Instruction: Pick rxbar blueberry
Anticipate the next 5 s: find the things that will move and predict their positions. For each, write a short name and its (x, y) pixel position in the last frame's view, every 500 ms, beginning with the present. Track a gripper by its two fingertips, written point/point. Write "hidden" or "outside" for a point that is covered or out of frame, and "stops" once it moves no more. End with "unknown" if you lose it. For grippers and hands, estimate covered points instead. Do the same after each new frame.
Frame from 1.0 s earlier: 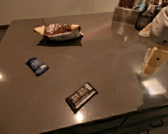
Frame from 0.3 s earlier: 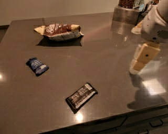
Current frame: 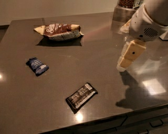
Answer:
blue snack bar: (38, 67) (38, 67) (38, 67) (38, 67) (38, 67) (38, 67) (38, 67) (38, 67) (38, 67) (38, 66) (40, 63)
robot gripper: (120, 70)/(121, 29) (92, 66)/(99, 31) (64, 63)/(75, 32) (48, 67)/(63, 38) (31, 72)/(51, 44) (21, 76)/(44, 49) (22, 78)/(45, 51) (24, 79)/(46, 54) (27, 78)/(45, 57) (33, 71)/(41, 61) (38, 64)/(41, 60)

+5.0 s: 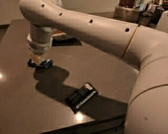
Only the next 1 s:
blue snack bar: (40, 63) (45, 55) (50, 43)
robot gripper: (38, 64)/(41, 60) (44, 55)/(46, 52) (49, 43)/(52, 40)

